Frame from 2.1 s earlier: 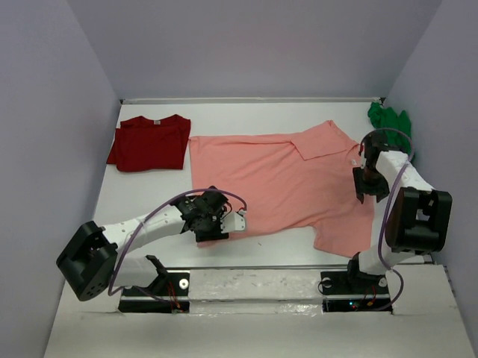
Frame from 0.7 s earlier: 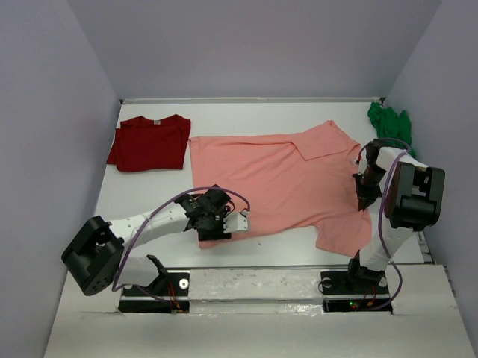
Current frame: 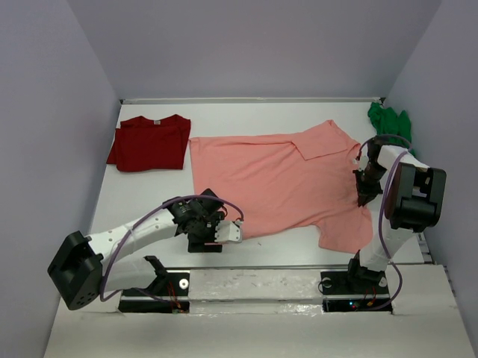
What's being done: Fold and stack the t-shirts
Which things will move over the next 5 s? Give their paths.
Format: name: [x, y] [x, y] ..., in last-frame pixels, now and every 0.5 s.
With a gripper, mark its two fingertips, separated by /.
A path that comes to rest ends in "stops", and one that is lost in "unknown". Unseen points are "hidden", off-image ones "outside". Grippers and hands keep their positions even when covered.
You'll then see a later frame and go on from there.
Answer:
robot's left gripper: [205, 229]/[202, 249] [205, 231]/[201, 255] [207, 231]/[203, 252] [209, 231]/[206, 248] [209, 231]/[206, 249] [208, 235]/[206, 246] [210, 230]/[209, 237] [207, 234]/[207, 234] [206, 232]/[206, 232] [201, 202]/[201, 202] [198, 217]/[198, 217]

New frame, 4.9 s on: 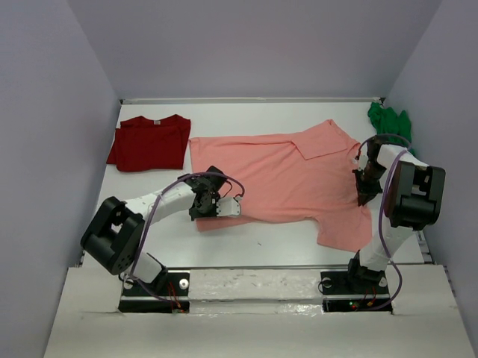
robot's left gripper: [198, 214]/[198, 214] [201, 204]/[201, 210] [201, 197]/[201, 208] [205, 211]/[204, 220] [204, 215]/[203, 224] [205, 212]/[204, 221] [204, 216]/[204, 218] [203, 215]/[203, 222] [203, 219]/[203, 220] [202, 218]/[202, 221] [208, 193]/[208, 193]

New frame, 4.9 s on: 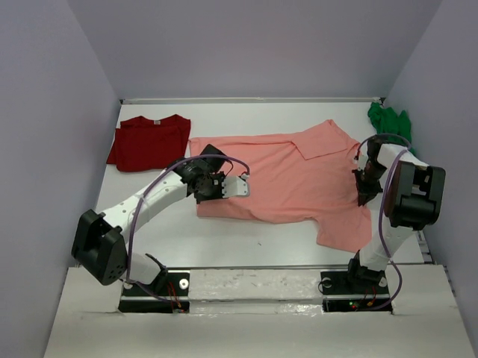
salmon pink t-shirt: [288, 179] [286, 157] [284, 135] [282, 113] [278, 145] [278, 145] [284, 95] [291, 125] [278, 146] [281, 115] [290, 96]
robot's left gripper: [208, 196]/[208, 196] [193, 176]/[193, 176] [189, 114]/[189, 114] [176, 80]/[176, 80] [114, 92]/[114, 92] [158, 85]/[158, 85] [173, 42]/[173, 42] [148, 92]/[148, 92] [151, 86]/[151, 86] [180, 76]/[180, 76] [164, 68]/[164, 68]
robot's right gripper: [361, 205]/[361, 205] [365, 179]/[365, 179] [363, 124]/[363, 124] [382, 98]/[382, 98] [419, 105]/[419, 105] [387, 93]/[387, 93] [388, 60]/[388, 60] [399, 105]/[399, 105] [401, 91]/[401, 91] [368, 89]/[368, 89] [386, 73]/[386, 73]

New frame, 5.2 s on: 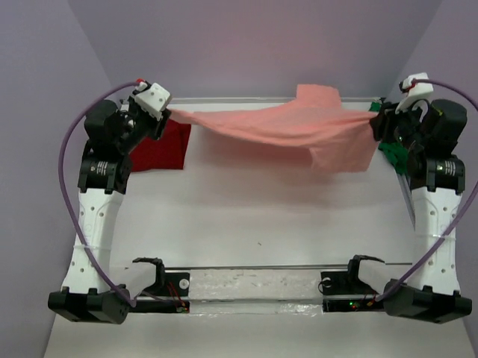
salmon pink t-shirt: [296, 128] [290, 149] [284, 169] [282, 173] [282, 173] [283, 172] [285, 169] [287, 164] stops
robot's left gripper: [160, 102]/[171, 111] [169, 123]/[187, 143] [203, 154]/[203, 155] [218, 153]/[218, 153] [216, 152]/[216, 152] [205, 136]/[205, 136] [204, 141]/[204, 141] [194, 141]/[194, 141] [186, 137]/[190, 140] [201, 159]/[201, 159] [219, 145]/[219, 145]
robot's right gripper: [372, 118]/[385, 115] [363, 129]/[393, 125] [356, 157]/[356, 157] [348, 169]/[348, 169] [348, 150]/[348, 150] [341, 147]/[341, 147] [346, 138]/[346, 138] [341, 126]/[341, 126] [344, 115]/[367, 107] [367, 176]/[367, 176] [370, 177]/[370, 177]

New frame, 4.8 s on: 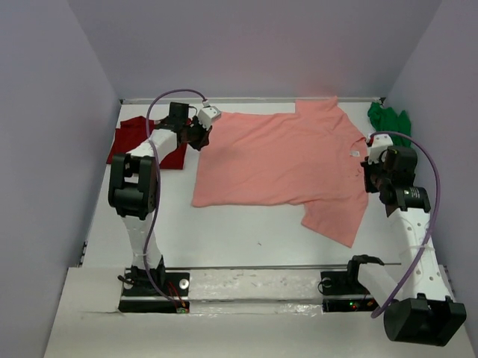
salmon pink t-shirt: [288, 163] [288, 163] [287, 163] [285, 163] [280, 163] [276, 163] stops
robot's left gripper: [210, 143]/[210, 143] [221, 146]/[221, 146] [215, 143]/[215, 143] [212, 144]/[212, 144] [206, 145]/[206, 145] [200, 148]/[201, 149] [188, 140]/[198, 149] [170, 189]/[178, 198] [165, 193]/[175, 202] [159, 200]/[166, 207] [168, 216]/[171, 223]
robot's right gripper: [369, 177]/[369, 177] [370, 177]/[370, 177] [370, 178]/[370, 178] [369, 179]/[369, 179] [369, 179]/[369, 179] [367, 179]/[367, 179] [355, 178]/[371, 175] [347, 190]/[360, 190] [354, 190]/[365, 192] [357, 192]/[366, 193] [359, 193]/[367, 194]

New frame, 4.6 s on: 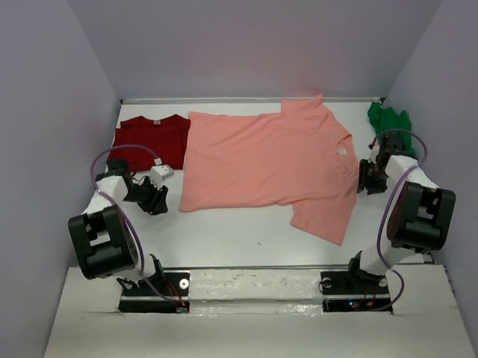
robot's left gripper: [162, 205]/[168, 210] [168, 216]/[172, 223] [169, 201]/[173, 211] [175, 201]/[179, 212] [182, 201]/[186, 212] [187, 202]/[190, 213] [189, 205]/[189, 209] stops
robot's right gripper: [358, 192]/[367, 193] [359, 193]/[367, 194] [359, 193]/[368, 194] [359, 193]/[368, 194] [359, 193]/[368, 194] [359, 194]/[367, 195] [358, 194]/[366, 195] [354, 199]/[360, 200] [350, 202]/[356, 202] [348, 208]/[354, 208] [352, 207]/[354, 207]

